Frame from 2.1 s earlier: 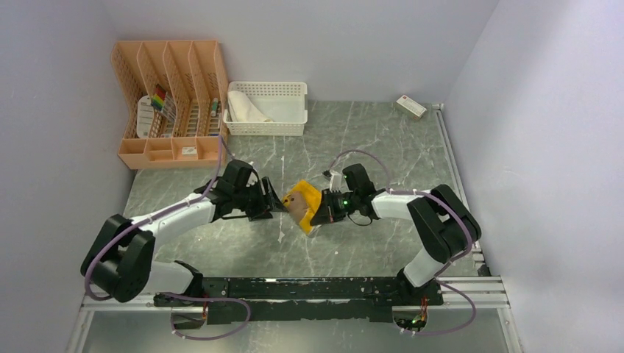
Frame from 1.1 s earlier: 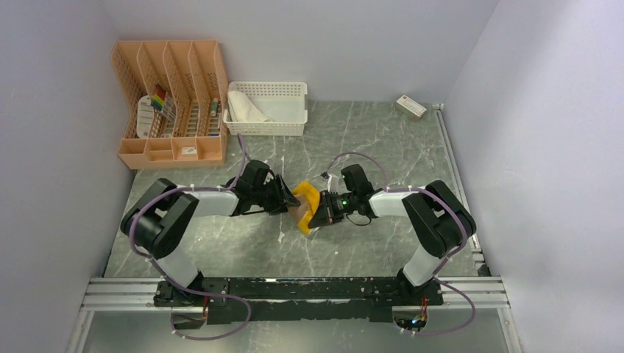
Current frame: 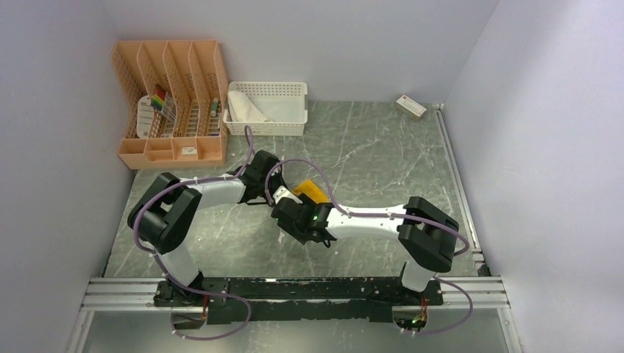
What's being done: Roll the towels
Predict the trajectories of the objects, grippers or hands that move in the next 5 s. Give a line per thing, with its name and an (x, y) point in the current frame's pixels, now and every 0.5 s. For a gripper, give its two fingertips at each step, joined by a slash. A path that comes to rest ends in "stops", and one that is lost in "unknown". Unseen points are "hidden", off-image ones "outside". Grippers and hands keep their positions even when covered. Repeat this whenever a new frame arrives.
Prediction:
yellow and brown towel: (308, 200) (309, 201) (308, 201) (308, 201) (309, 200) (310, 199) (312, 198) (314, 195) (312, 193) stops
robot's left gripper: (295, 202)/(295, 202) (294, 203)/(294, 202) (292, 202)/(293, 202) (292, 202)/(292, 202) (280, 196)/(293, 188) (281, 203)/(294, 196) (294, 196)/(307, 190) (309, 187)/(309, 186) stops
robot's right gripper: (303, 229)/(316, 214) (300, 232)/(311, 217) (292, 228)/(306, 215) (300, 222)/(302, 220) (306, 211)/(309, 210) (313, 207)/(315, 207) (314, 209)/(315, 210) (312, 199)/(324, 203) (301, 196)/(324, 185) (304, 208)/(325, 195) (303, 205)/(319, 194)

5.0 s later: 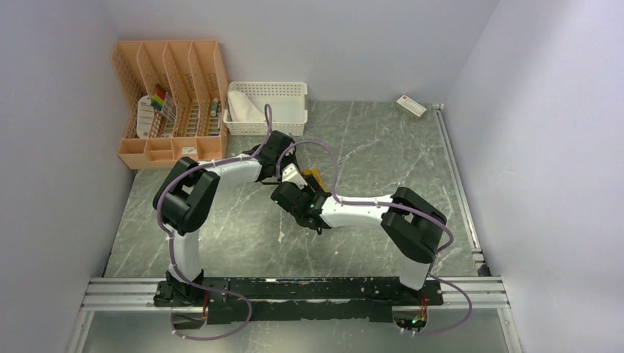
yellow and brown towel: (314, 188) (316, 188) (316, 189) (319, 195) (321, 198) (322, 196) (323, 197) (325, 198) (327, 197) (329, 172) (267, 103)
robot's left gripper: (305, 184)/(306, 184) (297, 190)/(312, 183) (294, 194)/(311, 186) (301, 184)/(318, 177) (314, 184)/(331, 178) (272, 178)/(292, 168) (295, 203)/(314, 189) (319, 203)/(336, 188) (325, 199)/(338, 187) (329, 172)/(332, 171) (269, 100)/(273, 100)
robot's right gripper: (303, 205)/(319, 194) (310, 204)/(311, 203) (318, 199)/(319, 199) (329, 203)/(330, 203) (328, 206)/(329, 206) (332, 204)/(333, 204) (333, 204)/(334, 204) (334, 204)/(335, 204) (333, 203)/(334, 203) (326, 196)/(342, 197) (333, 184)/(351, 181)

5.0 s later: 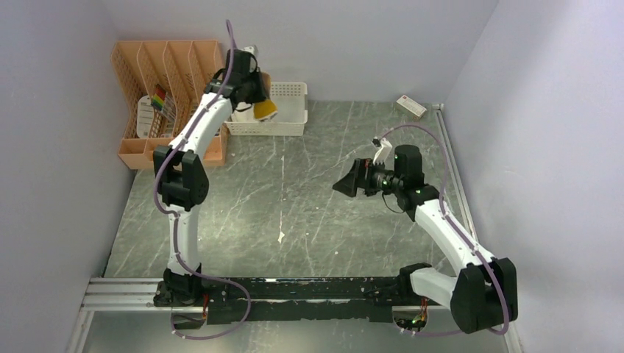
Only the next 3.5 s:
robot's left gripper: (266, 98)/(270, 98) (257, 100)/(260, 101) (272, 82)/(276, 82) (261, 106)/(264, 106) (247, 108)/(267, 109) (230, 55)/(255, 56) (227, 144)/(252, 145) (215, 151)/(241, 157)
robot's right gripper: (334, 186)/(351, 183) (337, 203)/(355, 200) (339, 210)/(357, 207) (340, 211)/(357, 208) (340, 212)/(358, 209) (341, 209)/(360, 207) (356, 181)/(380, 181) (388, 171)/(416, 177)

